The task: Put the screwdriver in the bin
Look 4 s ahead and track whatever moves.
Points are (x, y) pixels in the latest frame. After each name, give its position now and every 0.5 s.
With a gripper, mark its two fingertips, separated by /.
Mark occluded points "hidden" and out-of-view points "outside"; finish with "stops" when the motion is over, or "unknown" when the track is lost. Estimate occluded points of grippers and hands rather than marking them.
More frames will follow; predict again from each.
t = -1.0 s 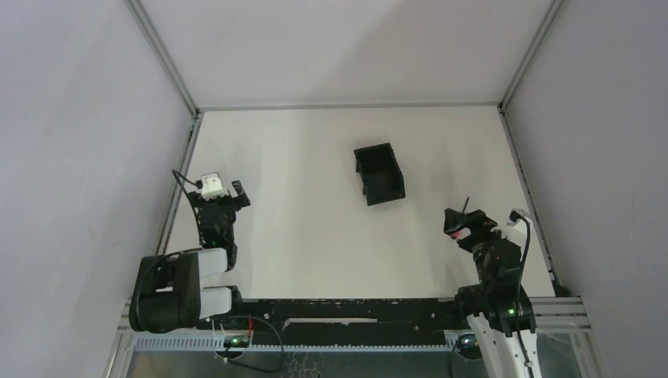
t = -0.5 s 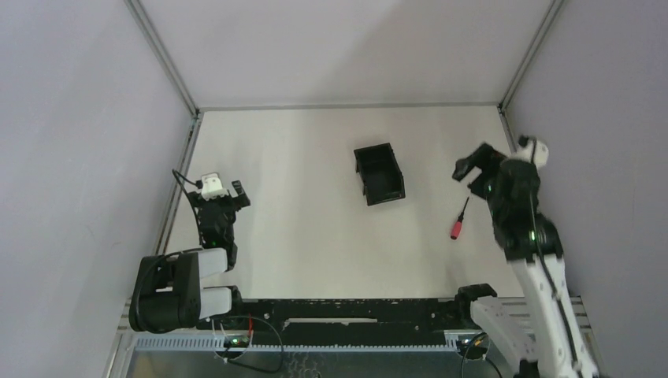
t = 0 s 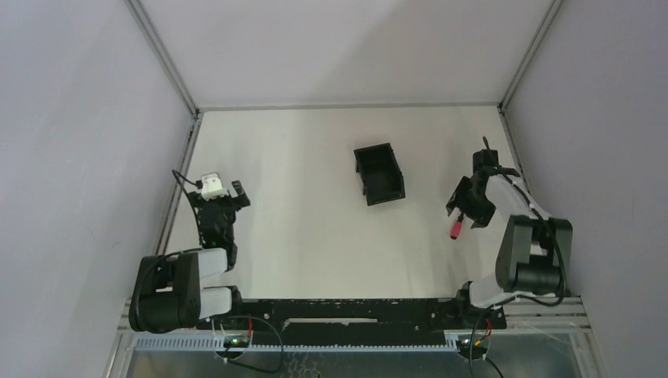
red-handled screwdriver: (460, 218) (460, 218) (478, 163) (434, 159) (380, 159) (378, 174) (380, 180) stops
right gripper: (448, 213)/(473, 227) (456, 217)/(464, 220) (473, 161)/(481, 164) (429, 159)/(439, 159) (377, 163)/(385, 159) (374, 175)/(383, 169) (373, 177)/(391, 168) (404, 205)/(424, 206) (415, 228)/(434, 234)

